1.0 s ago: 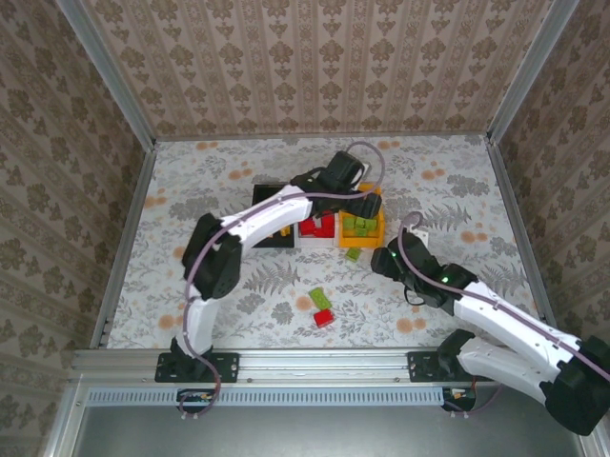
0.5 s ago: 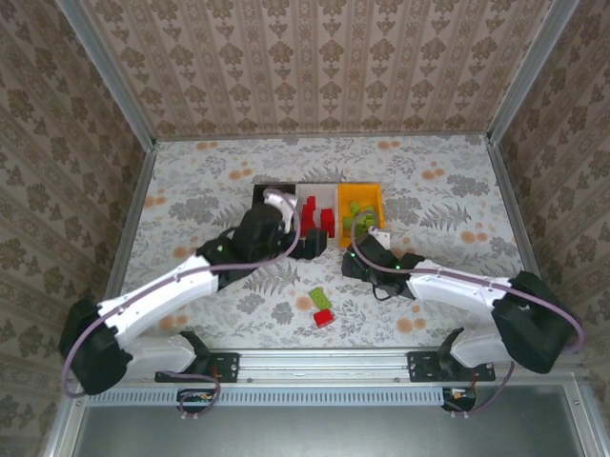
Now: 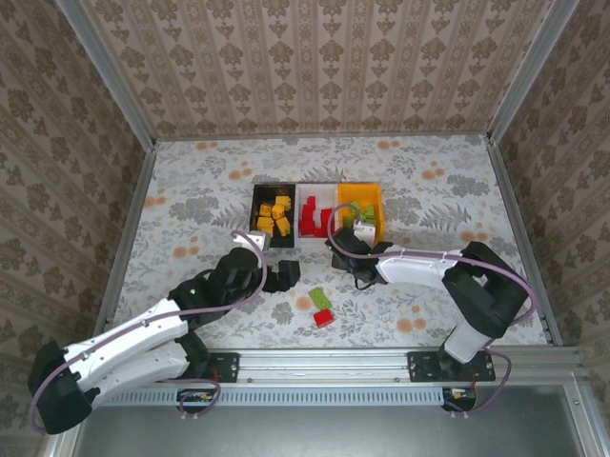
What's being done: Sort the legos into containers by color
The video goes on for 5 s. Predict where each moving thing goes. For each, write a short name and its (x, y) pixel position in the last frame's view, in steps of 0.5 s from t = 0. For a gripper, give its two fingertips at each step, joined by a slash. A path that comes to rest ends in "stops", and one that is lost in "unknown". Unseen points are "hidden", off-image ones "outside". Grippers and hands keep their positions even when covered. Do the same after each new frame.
long green lego brick: (319, 298) (319, 298) (319, 298) (319, 298) (319, 298) (319, 298) (319, 298) (319, 298) hidden (351, 225) (351, 225)
robot's left gripper: (264, 259)/(295, 263) (256, 268)/(287, 270) (255, 269)/(286, 271) (258, 272)/(289, 274) (258, 272)/(289, 274) (245, 266)/(277, 268) (236, 268)/(268, 268) (235, 267)/(268, 267) (243, 270)/(275, 272) (260, 275)/(291, 283) (311, 292)/(334, 313)
robot's right gripper: (342, 254)/(365, 258) (350, 253)/(363, 256) (358, 253)/(368, 254) (354, 210)/(364, 212) (345, 208)/(369, 212) (310, 286)/(334, 277) (311, 300)/(328, 290) (314, 294)/(323, 289) (338, 223)/(348, 222) (345, 205)/(369, 206) (354, 213)/(380, 215)

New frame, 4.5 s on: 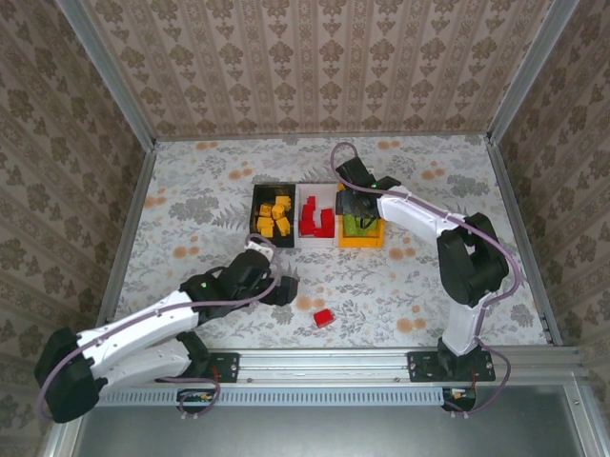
red lego brick: (323, 318) hidden hidden hidden (323, 232) stops
robot's left gripper: (260, 275)/(292, 284) (312, 292)/(334, 314) (318, 310)/(328, 323) (318, 286)/(326, 293) (322, 204)/(331, 208) (304, 190)/(337, 199) (232, 186)/(270, 189) (175, 220)/(209, 217) (179, 222)/(212, 220) (177, 218)/(210, 215) (177, 218)/(210, 215)
robot's right gripper: (345, 205)/(369, 206) (354, 213)/(380, 216) (361, 212)/(387, 215) (369, 218)/(395, 223) (378, 229)/(403, 235) (380, 223)/(409, 231) (394, 217)/(429, 228) (394, 214)/(429, 222) (415, 208)/(452, 215) (419, 214)/(453, 219) (416, 212)/(449, 215)

